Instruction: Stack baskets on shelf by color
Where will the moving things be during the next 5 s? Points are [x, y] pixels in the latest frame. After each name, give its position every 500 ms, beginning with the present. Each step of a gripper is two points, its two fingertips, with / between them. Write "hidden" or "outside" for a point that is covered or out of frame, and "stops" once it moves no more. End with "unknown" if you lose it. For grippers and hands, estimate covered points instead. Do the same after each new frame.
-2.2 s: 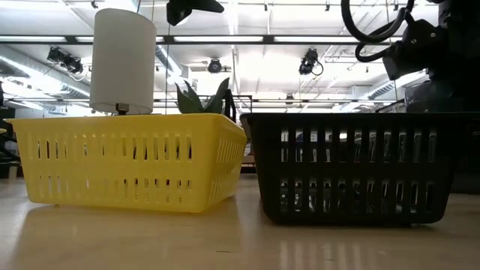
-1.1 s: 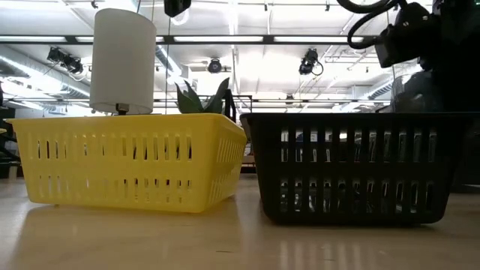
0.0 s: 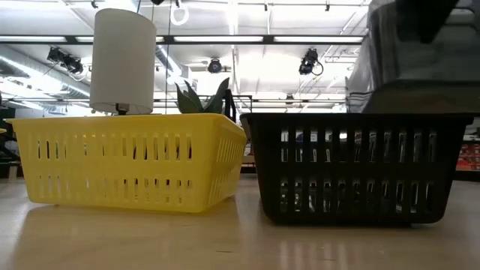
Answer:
translucent gray bin stack: [420, 64] [403, 82] [386, 100] [374, 117] [381, 125] stops
robot's left gripper: outside [216, 29]/[219, 9] [220, 40]/[224, 22] [221, 46]/[225, 30] [221, 46]/[225, 28] [220, 20]/outside [218, 13]/outside outside outside outside outside
robot's right gripper: [426, 42]/[425, 43] [384, 55]/[383, 55] [369, 94]/[368, 95] [372, 122]/[371, 122] [382, 122]/[378, 125] [389, 116]/[382, 121] [374, 94]/[370, 98] [338, 64]/[335, 71] [302, 69]/[298, 78] [294, 92]/[284, 105] [231, 104]/[215, 103]

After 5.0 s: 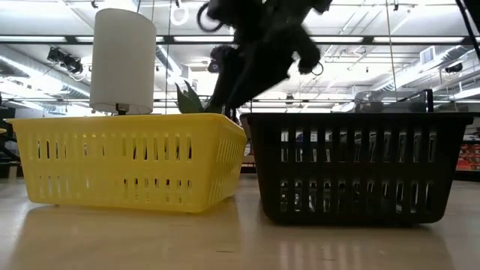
black slotted basket: [355, 167] [355, 167] [355, 167] [355, 167] [355, 167] [355, 167] [355, 167] [355, 167] [354, 165] [310, 145] [291, 150]
black slotted basket: hidden hidden hidden hidden [205, 74] [244, 60] [283, 47] [301, 49] [312, 64] [295, 93] [286, 127]
yellow slotted basket: [132, 161] [132, 161] [132, 161] [132, 161] [132, 161] [132, 161] [132, 161] [132, 161] [129, 161] [108, 161] [103, 161]
robot's right gripper: [231, 104]/[215, 103] [230, 141]/[212, 135] [228, 157]/[215, 153] [221, 138]/[219, 137] [246, 22]/[244, 23] outside outside outside outside [310, 36]/[310, 37] [310, 90]/[308, 92]

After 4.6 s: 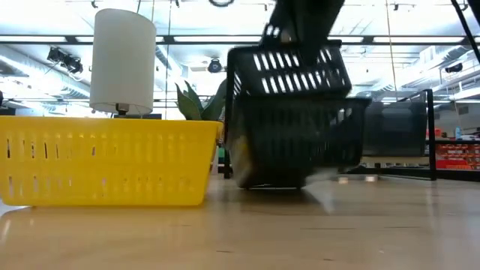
black slotted basket: [299, 140] [289, 152] [283, 161] stops
black slotted basket: [289, 99] [286, 134] [283, 159] stops
black slotted basket: hidden hidden hidden hidden hidden hidden hidden hidden [390, 54] [285, 110] [284, 107]
robot's right gripper: [313, 57]/[313, 58] [311, 96]/[308, 99] [309, 97]/[302, 106] [384, 72]/[365, 86] outside/[449, 105] outside/[460, 140] outside/[459, 168] [477, 150]/[470, 152] [347, 81]/[347, 84] [280, 105]/[280, 106] [280, 112]/[282, 115]

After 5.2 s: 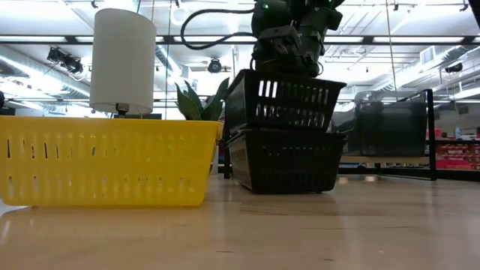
black slotted basket: [286, 160] [286, 160] [286, 160] [286, 160] [286, 160] [291, 155] [295, 139] [298, 121] [303, 107] [313, 124] [323, 140]
black slotted basket: [286, 158] [286, 158] [286, 158] [286, 158] [286, 158] [291, 152] [295, 137] [298, 119] [303, 106] [313, 123] [323, 139]
black slotted basket: [283, 106] [285, 145] [286, 155] [286, 155] [286, 155] [292, 149] [296, 135] [299, 117] [303, 104] [313, 121] [323, 137]
robot's right gripper: [281, 111]/[283, 115] [292, 113]/[298, 121] [287, 89]/[286, 99] [284, 78]/[274, 92] [293, 116]/[269, 124] [322, 164]/[297, 161] [325, 161]/[320, 161] [318, 92]/[317, 92] [308, 98]/[308, 98] [329, 129]/[329, 129] [343, 129]/[339, 129]

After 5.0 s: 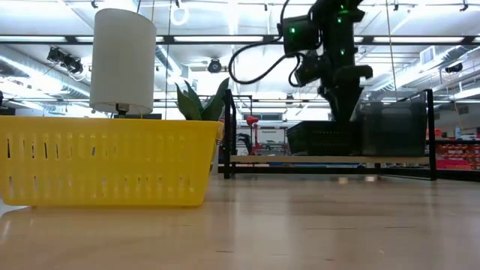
yellow slotted basket: [103, 161] [103, 161] [103, 161] [103, 161] [103, 161] [103, 161] [103, 161] [103, 161] [125, 158] [157, 116] [159, 121]
robot's left gripper: outside [143, 45]/[150, 31] [152, 108]/[161, 102] [153, 152]/[165, 149] [132, 145]/[146, 134] [161, 84]/[172, 65] [164, 116]/[164, 109] [162, 157]/[160, 157] [167, 136]/[167, 135] [174, 82]/[174, 82] [166, 120]/[166, 119]
robot's right gripper: [343, 127]/[339, 127] [289, 71]/[292, 76] outside/[269, 10] outside outside outside outside outside outside outside outside

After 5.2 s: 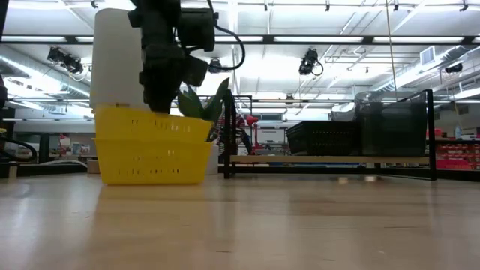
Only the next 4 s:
yellow slotted basket: [152, 135] [153, 156] [153, 156] [153, 156] [153, 156] [153, 156] [153, 156] [153, 156] [154, 152]
yellow slotted basket: hidden hidden hidden [0, 159] [0, 159] [0, 137] [0, 101] [83, 64] [150, 95]
robot's left gripper: [164, 128]/[164, 127] [144, 120]/[147, 112] [45, 109]/[41, 102] [5, 127]/outside [4, 150]/outside outside outside [92, 82]/[92, 82] [165, 108]/[165, 108]

